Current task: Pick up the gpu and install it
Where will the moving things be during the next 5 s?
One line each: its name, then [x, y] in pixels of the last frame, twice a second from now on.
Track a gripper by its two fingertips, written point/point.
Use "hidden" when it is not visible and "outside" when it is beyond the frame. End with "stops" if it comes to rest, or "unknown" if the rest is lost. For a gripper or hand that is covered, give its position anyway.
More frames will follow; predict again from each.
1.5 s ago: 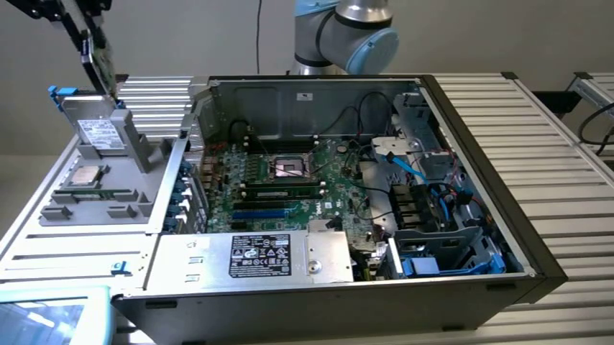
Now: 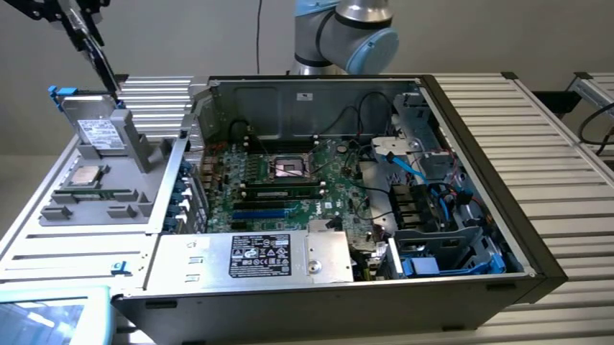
graphics card: [95, 56] [92, 54] [90, 53] [87, 52] [85, 52] [82, 52] [79, 52] [76, 53] [73, 53] stops

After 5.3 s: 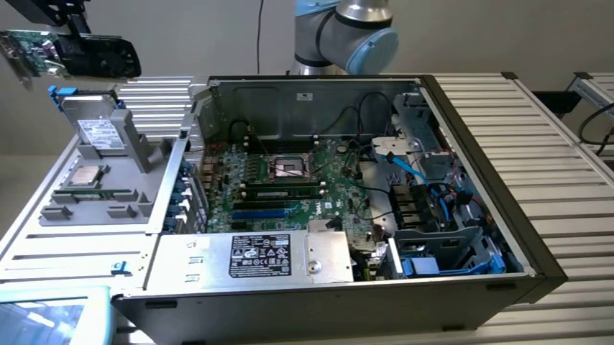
graphics card: [70, 55] [70, 55] [70, 55] [71, 56] [84, 57] [100, 58] [117, 60] [134, 61] [152, 62] [171, 63] [190, 63]
gripper: [84, 45]/[78, 52] [84, 45]/[78, 52] [85, 46]/[78, 52] [86, 46]/[79, 52] [100, 47]/[94, 54] [116, 49]/[111, 55] [134, 50]/[129, 57] [151, 51]/[147, 58] [169, 52]/[166, 58] [187, 52]/[184, 59] [206, 53]/[203, 60]

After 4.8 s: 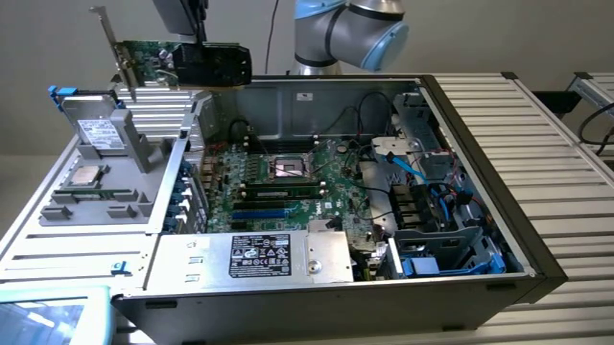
graphics card: [182, 63] [201, 64] [220, 64] [238, 64] [250, 64] [251, 64] [252, 64] [253, 67] [253, 71] [254, 76] [254, 82]
gripper: [198, 53]/[195, 59] [217, 53]/[214, 60] [235, 53]/[233, 60] [253, 53]/[252, 60] [266, 53]/[265, 60] [266, 53]/[265, 60] [266, 53]/[265, 60] [266, 53]/[265, 60] [266, 58]/[266, 65] [267, 65]/[266, 72] [267, 71]/[267, 78]

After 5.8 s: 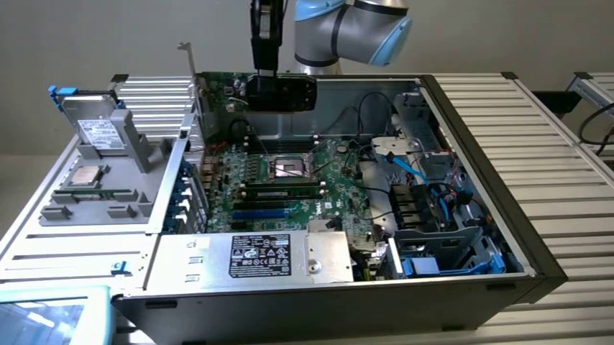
graphics card: [255, 91] [255, 97] [256, 103] [257, 111] [257, 121] [257, 128] [258, 136] [258, 144] [258, 151] [258, 158] [258, 165]
gripper: [268, 81]/[267, 88] [268, 87]/[267, 94] [268, 92]/[268, 100] [269, 101]/[268, 109] [269, 110]/[269, 118] [269, 119]/[269, 127] [270, 127]/[269, 136] [270, 135]/[270, 144] [271, 143]/[270, 152] [271, 151]/[271, 160] [271, 157]/[271, 166]

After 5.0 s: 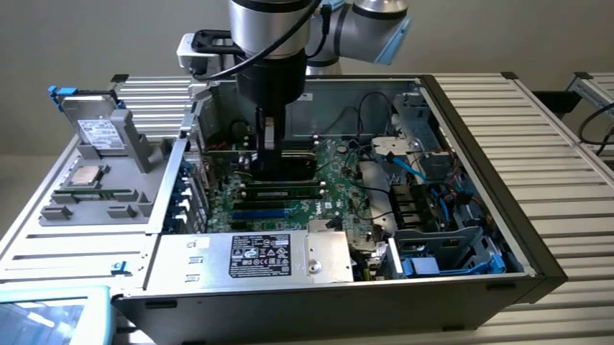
graphics card: [258, 165] [258, 171] [257, 177] [256, 182] [255, 185] [254, 189] stops
gripper: [271, 157]/[271, 166] [272, 161]/[271, 170] [271, 166]/[271, 176] [270, 172]/[269, 181] [269, 177]/[269, 187] [269, 181]/[269, 191] [268, 182]/[268, 191] stops

